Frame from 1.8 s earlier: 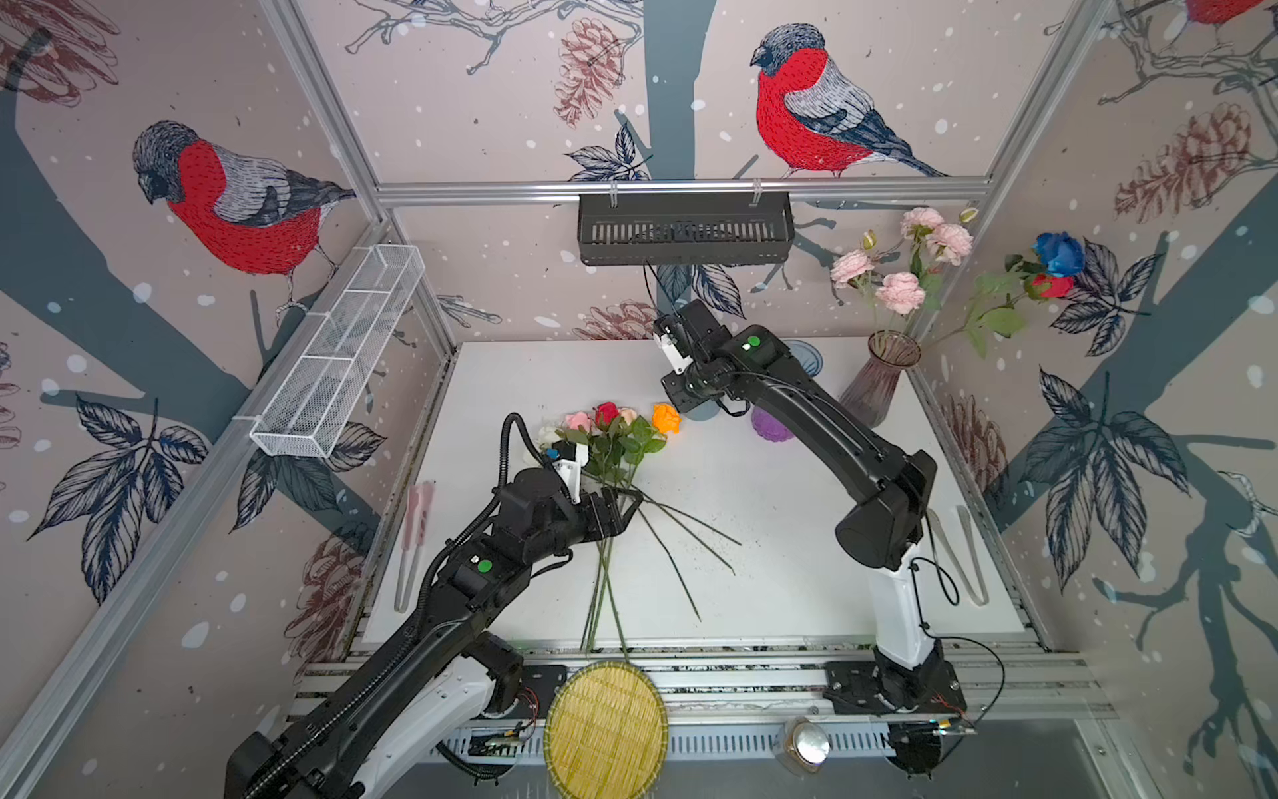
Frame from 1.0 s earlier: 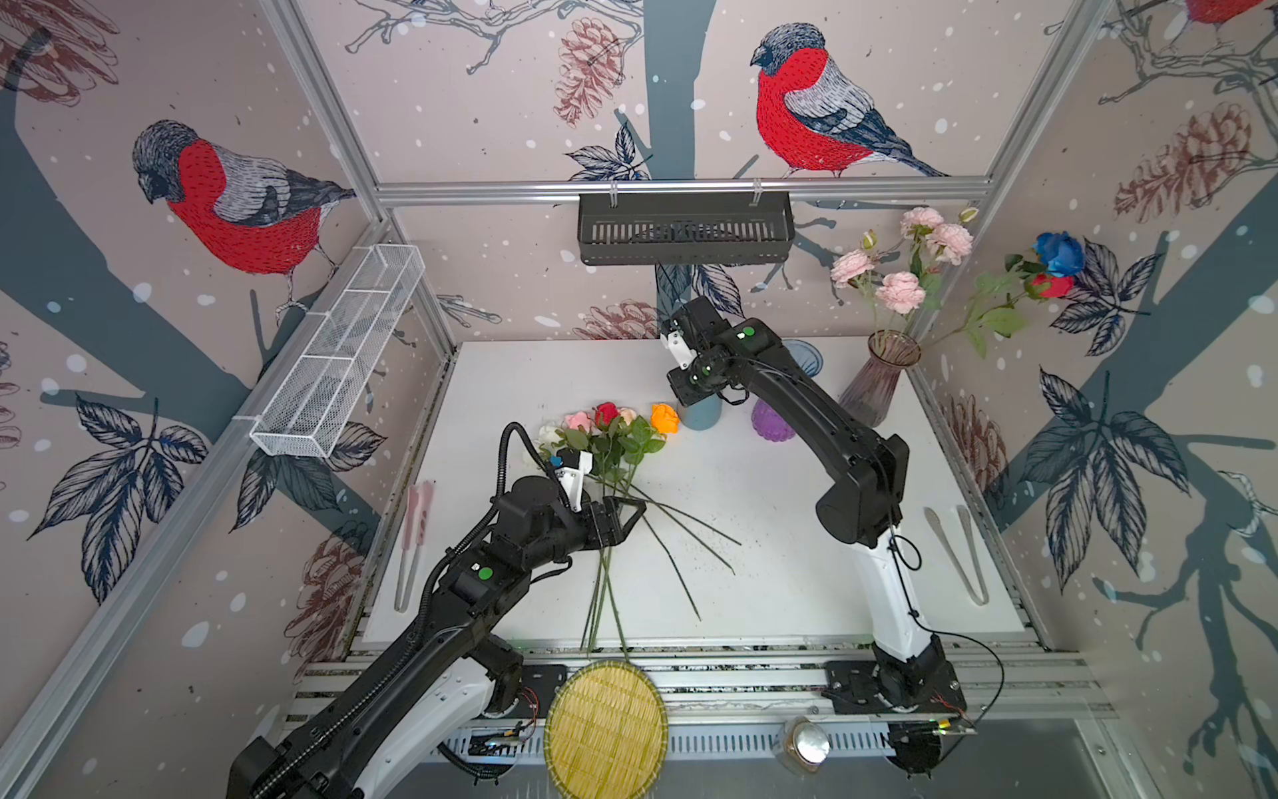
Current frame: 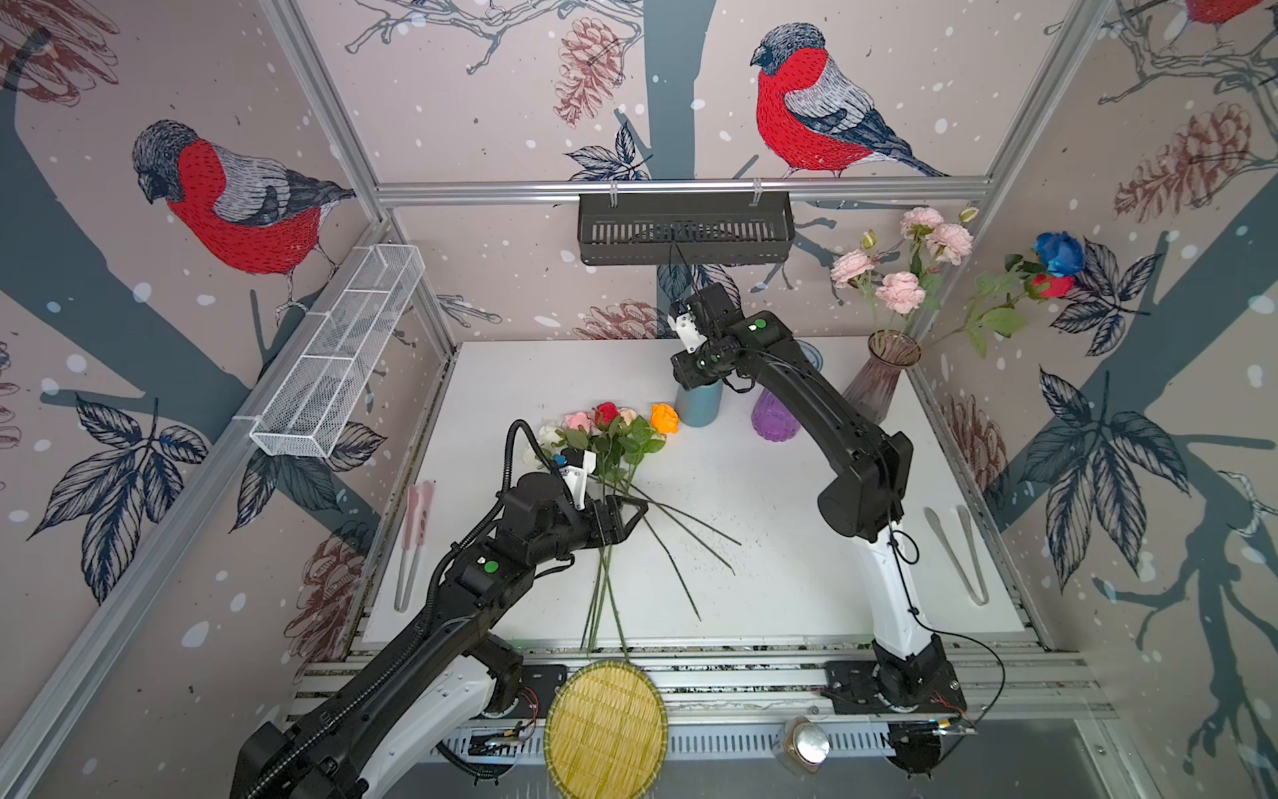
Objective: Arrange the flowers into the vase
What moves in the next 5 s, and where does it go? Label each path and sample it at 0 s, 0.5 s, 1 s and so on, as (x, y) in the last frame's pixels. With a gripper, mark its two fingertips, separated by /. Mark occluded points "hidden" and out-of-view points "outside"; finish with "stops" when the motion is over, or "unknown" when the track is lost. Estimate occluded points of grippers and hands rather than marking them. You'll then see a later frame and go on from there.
purple and blue glass vase: (783, 392) (783, 392) (783, 392) (783, 392) (783, 393) (786, 400) (764, 430) (755, 432) stops
robot's left gripper: (620, 510)/(646, 506) (621, 507)/(647, 502) (620, 502)/(648, 497) (632, 492)/(657, 487) (627, 490)/(652, 486) (623, 494)/(648, 491) (621, 497)/(646, 494) (621, 500)/(645, 496) (618, 497)/(643, 493) (604, 513)/(629, 507) (602, 537)/(622, 530)
robot's right gripper: (675, 376)/(697, 366) (680, 362)/(706, 351) (709, 347)/(741, 339) (817, 353)/(850, 367) (794, 351)/(818, 363) (806, 385)/(811, 387) (785, 425)/(790, 427) (777, 426)/(782, 428) (772, 406)/(785, 412) (809, 393)/(827, 399) (814, 450)/(834, 453)

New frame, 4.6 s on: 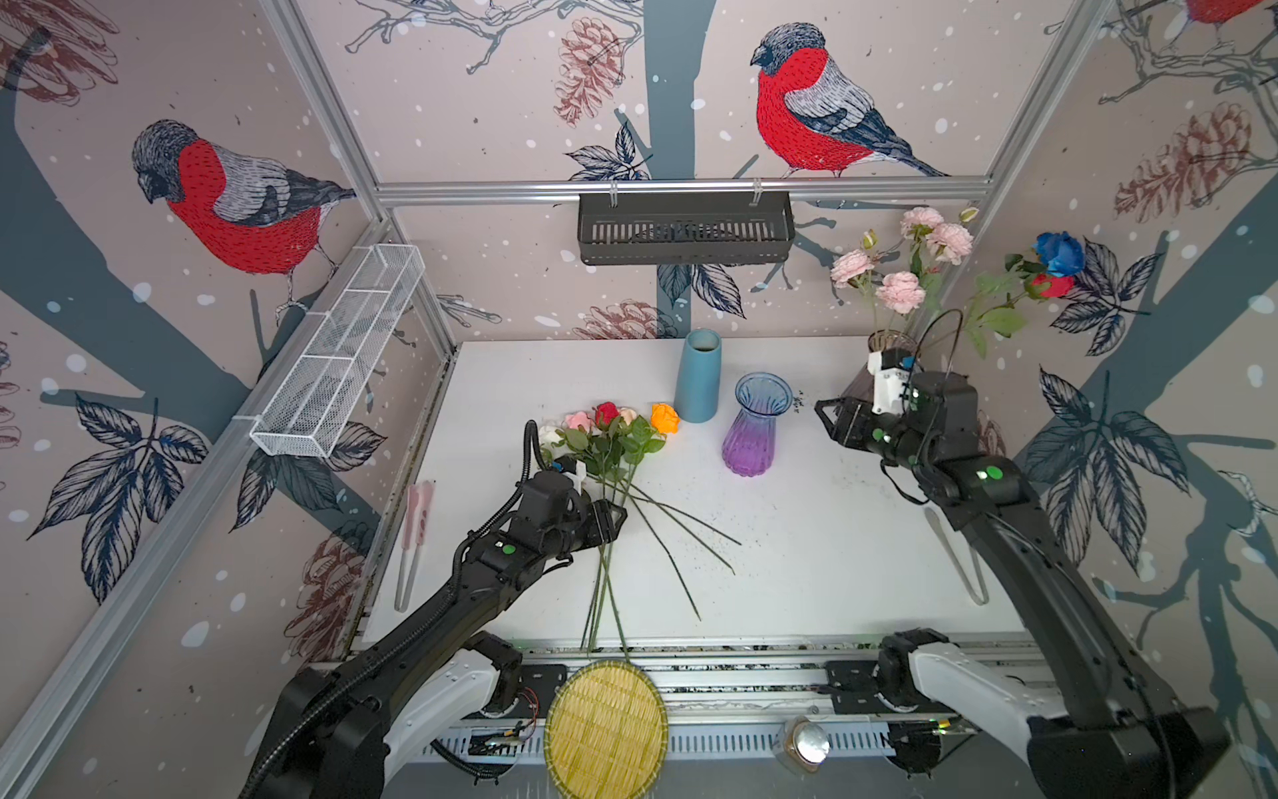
cream rose: (613, 499) (615, 499) (616, 498) (627, 475) (651, 418) (684, 403) (703, 409) (743, 318) (778, 282) (795, 282) (774, 328)
robot's left gripper: (601, 520)/(626, 513) (611, 531)/(626, 525) (619, 512)/(631, 507) (626, 510)/(628, 510) (635, 437)/(637, 437) (693, 453)/(694, 455) (698, 463)/(699, 465) (691, 466)/(702, 495) (671, 471)/(686, 495) stops
robot's right gripper: (817, 406)/(836, 411) (811, 450)/(831, 452) (806, 450)/(824, 451) (806, 448)/(824, 450) (773, 439)/(791, 433) (700, 452)/(707, 438) (694, 443)/(697, 432) (700, 371)/(702, 369) (790, 258)/(794, 258) (780, 296)/(784, 296) (753, 324)/(791, 317)

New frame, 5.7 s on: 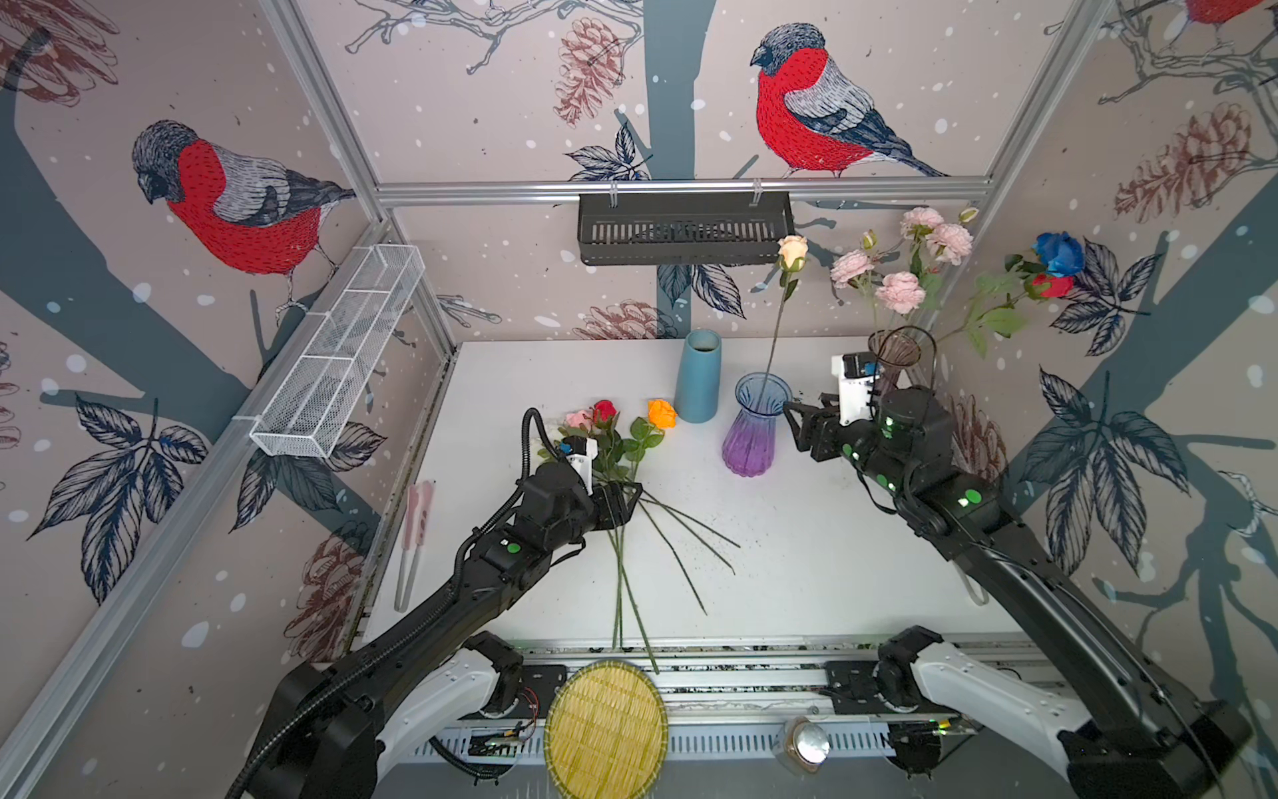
leafy red rose: (611, 501) (611, 501) (611, 501) (611, 494) (613, 455) (615, 415) (653, 397) (680, 397) (701, 405) (722, 398) (792, 316)
robot's left gripper: (617, 491)/(641, 487) (618, 509)/(635, 505) (627, 505)/(643, 502) (609, 504)/(625, 501) (616, 495)/(618, 495) (621, 439)/(623, 439) (665, 430)/(666, 431) (684, 436)/(685, 437) (698, 455)/(699, 456) (717, 461)/(718, 463) (664, 442)/(684, 460)
robot's right gripper: (784, 405)/(820, 398) (771, 449)/(803, 441) (773, 452)/(805, 443) (771, 451)/(803, 442) (773, 449)/(805, 440) (773, 446)/(803, 434) (730, 440)/(751, 422) (705, 450)/(723, 429) (701, 449)/(709, 430) (704, 431)/(705, 429) (764, 346)/(766, 344)

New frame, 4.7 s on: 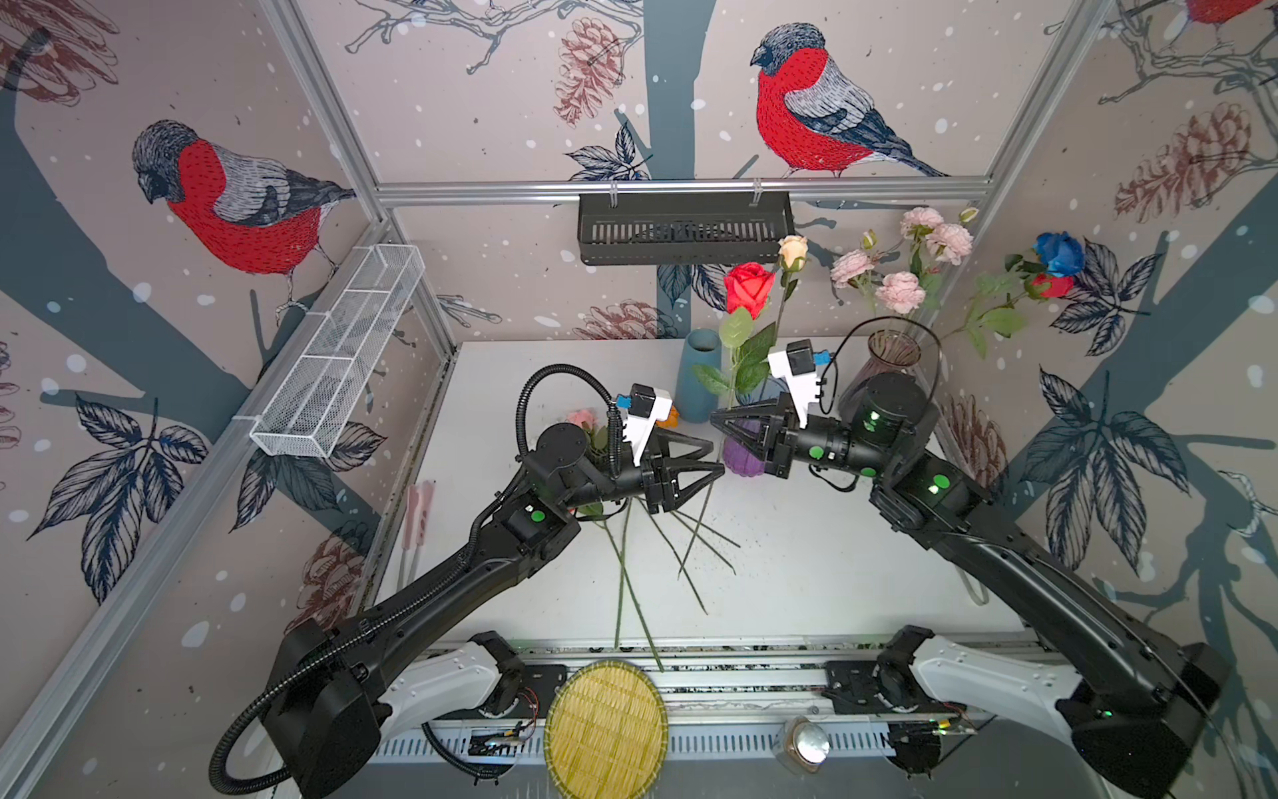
leafy red rose: (731, 390) (833, 268) (824, 251) (826, 304) (811, 328) (796, 336) stops
pink rose: (635, 497) (635, 497) (635, 497) (635, 497) (635, 497) (635, 497) (635, 497) (635, 497) (635, 497) (638, 487) (647, 449)
robot's left gripper: (712, 447)/(722, 469) (615, 459)/(640, 474) (567, 482)/(596, 492) (547, 485)/(577, 496) (554, 486)/(583, 497) (558, 485)/(588, 497) (607, 506)/(636, 513) (624, 504)/(645, 506) (638, 497)/(652, 498) (643, 500)/(650, 500) (643, 474)/(645, 474)
robot's right gripper: (713, 417)/(714, 415) (807, 304)/(811, 303) (814, 268)/(818, 268) (807, 318)/(810, 318) (775, 318)/(807, 324) (799, 346)/(837, 352) (814, 409)/(854, 410) (811, 447)/(852, 446) stops

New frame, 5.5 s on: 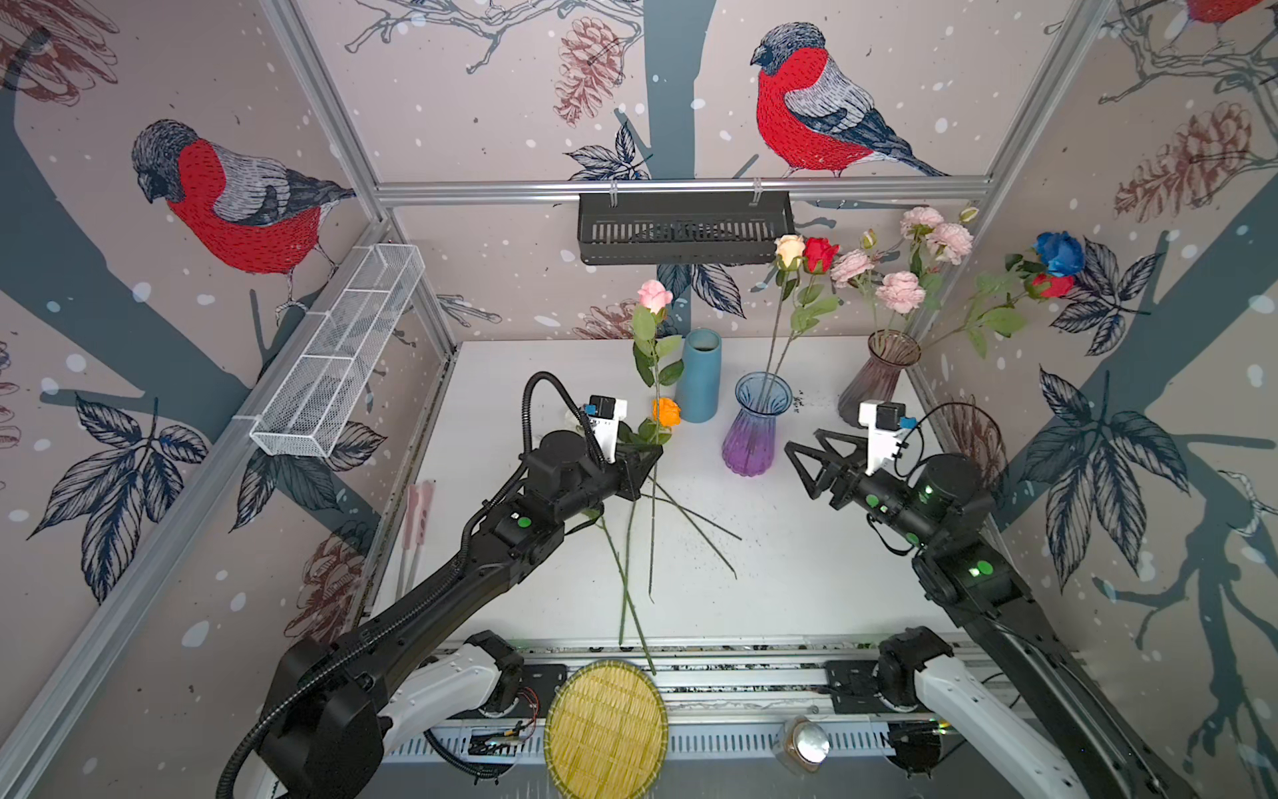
pink rose: (655, 409) (692, 404) (701, 402) (730, 371) (814, 285) (842, 252) (821, 256) (791, 286) (768, 327) (759, 351) (755, 356)
robot's left gripper: (660, 449)/(662, 449) (694, 461)/(695, 463) (698, 467)/(699, 469) (679, 467)/(696, 491) (562, 483)/(594, 496) (547, 487)/(580, 499) stops
robot's right gripper: (787, 445)/(815, 434) (713, 449)/(722, 431) (690, 445)/(696, 431) (700, 406)/(701, 404) (794, 319)/(798, 317) (819, 285)/(824, 283) (802, 273)/(806, 271) (781, 305)/(785, 304) (764, 341)/(769, 339) (752, 349)/(765, 343) (747, 351)/(785, 338)

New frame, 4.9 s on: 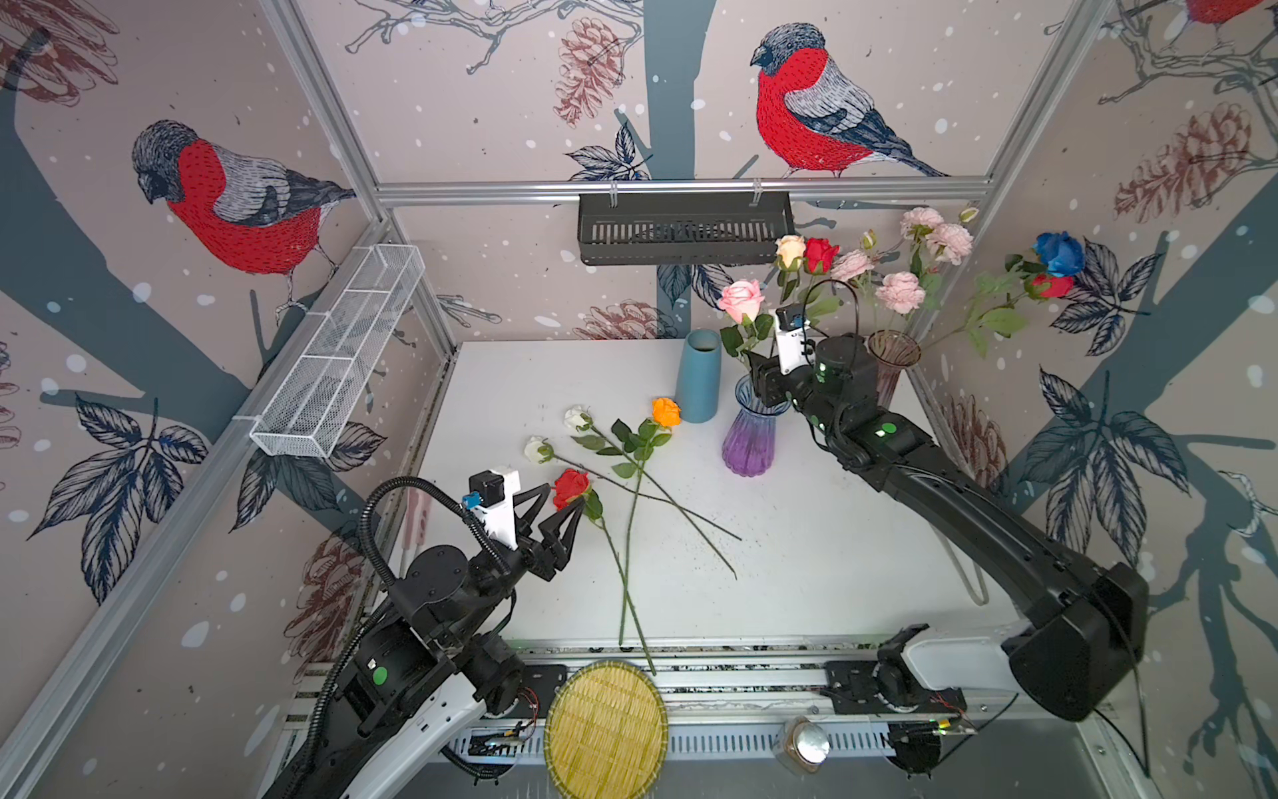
pink rose: (753, 360) (758, 347) (748, 346) (738, 345) stops
yellow-orange rose: (635, 499) (635, 499) (635, 499) (635, 499) (635, 498) (637, 489) (639, 479) (655, 417) (671, 411) (674, 407) (721, 322)
robot's left gripper: (551, 486)/(583, 499) (550, 486)/(583, 499) (550, 486)/(583, 499) (572, 484)/(599, 493) (613, 521)/(635, 525) (629, 534)/(643, 537) (631, 511)/(633, 511) (640, 486)/(642, 487) (657, 495)/(659, 497) (661, 498)/(662, 500) (626, 477)/(645, 496)
robot's right gripper: (746, 353)/(777, 342) (761, 336)/(808, 329) (766, 340)/(811, 336) (785, 373)/(828, 369) (805, 418)/(852, 409) (803, 425)/(856, 411) (802, 421)/(854, 407) (758, 423)/(790, 408) (670, 459)/(680, 438) (651, 446)/(653, 440) (678, 376)/(680, 374)

